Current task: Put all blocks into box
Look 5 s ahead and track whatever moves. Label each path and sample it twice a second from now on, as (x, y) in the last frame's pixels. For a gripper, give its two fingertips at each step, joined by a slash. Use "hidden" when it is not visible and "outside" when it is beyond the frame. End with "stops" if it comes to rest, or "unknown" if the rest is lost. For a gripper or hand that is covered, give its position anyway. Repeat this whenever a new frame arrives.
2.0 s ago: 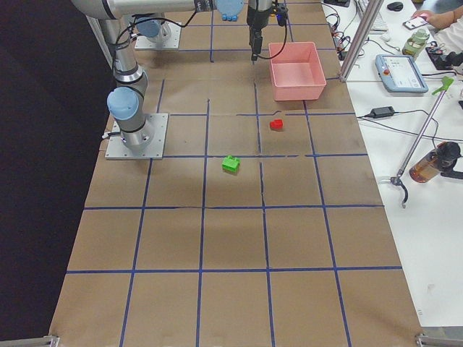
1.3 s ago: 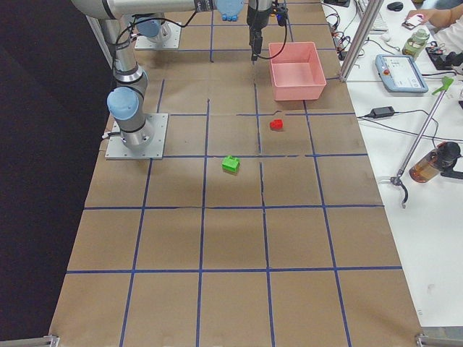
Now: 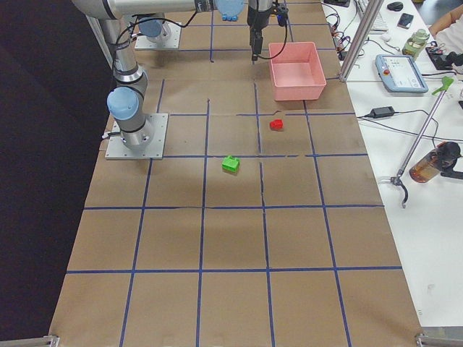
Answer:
blue block: (230, 15) (230, 15) hidden hidden hidden (230, 15) (230, 14) (231, 13) (236, 9) (251, 5) (266, 21)
robot's left gripper: outside outside outside outside/(236, 3) (237, 4)/(234, 11) (235, 11)/(233, 17) (234, 14)/(231, 20) (233, 16)/(231, 20) (237, 10)/(235, 15) outside/(255, 5) (282, 11)/(277, 17)
robot's right gripper: (252, 46)/(254, 61) (252, 46)/(254, 60) (254, 48)/(256, 63) (257, 56)/(259, 72) (260, 82)/(256, 100) (251, 109)/(243, 127) (242, 130)/(233, 148) (237, 144)/(228, 161) (233, 150)/(225, 167) (237, 155)/(229, 171) (236, 155)/(227, 170)

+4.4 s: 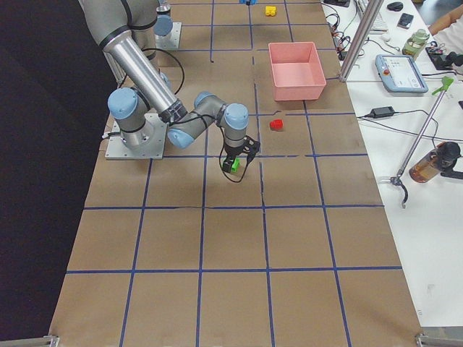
green block: (231, 164) (231, 164) (231, 164) (231, 164) (231, 164) (232, 165) (243, 153) (261, 134) (274, 107) (286, 81) hidden
blue block: (247, 1) (262, 17) (278, 32) (288, 46) (288, 55) (288, 63) stops
robot's left gripper: (252, 1)/(249, 6) (277, 7)/(272, 12) (291, 27)/(286, 34) (294, 46)/(289, 53) (294, 47)/(287, 55) (296, 29)/(288, 39) (290, 2)/(285, 11) outside/(275, 2) outside/(270, 3) (274, 5)/(270, 13) (272, 9)/(269, 16)
robot's right gripper: (237, 155)/(228, 171) (237, 155)/(228, 170) (236, 155)/(227, 171) (237, 158)/(229, 171) (236, 158)/(228, 171) (235, 160)/(229, 170) (244, 157)/(238, 168) (267, 128)/(263, 140) (284, 90)/(282, 100) (293, 65)/(292, 74) (295, 69)/(295, 77)

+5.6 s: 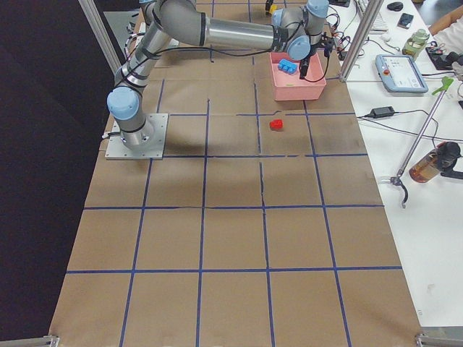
red block: (276, 124) (276, 124) (276, 124) (276, 124) (276, 124) (278, 120) (284, 107) (291, 93) (293, 83) (287, 80) (287, 80)
yellow block: (272, 9) (274, 3) (281, 10) (283, 29) (281, 52) (279, 70) (280, 74) (280, 77) stops
robot's left gripper: (270, 9)/(268, 14) (271, 2)/(268, 7) (281, 7)/(276, 13) (285, 30)/(281, 37) (286, 52)/(283, 59) (288, 47)/(283, 59) (284, 25)/(280, 36) (270, 5)/(267, 15) outside/(259, 3) outside outside
robot's right gripper: (303, 65)/(301, 79) (307, 77)/(307, 92) (290, 93)/(290, 109) (276, 109)/(276, 125) (277, 116)/(279, 131) (276, 118)/(278, 132) (279, 122)/(280, 128) (293, 105)/(294, 111) (296, 78)/(296, 83) (292, 70)/(291, 79) (296, 60)/(295, 73)

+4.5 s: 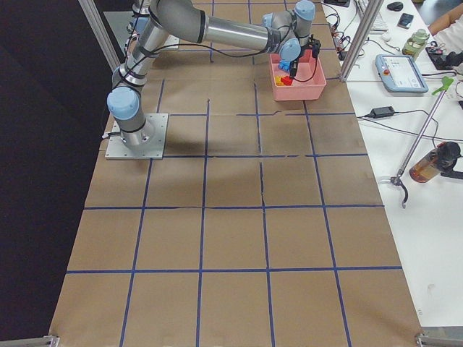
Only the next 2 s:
robot's right gripper: (292, 69)/(291, 79) (296, 60)/(295, 73) (286, 55)/(282, 69) (267, 52)/(265, 66) (262, 53)/(259, 67)

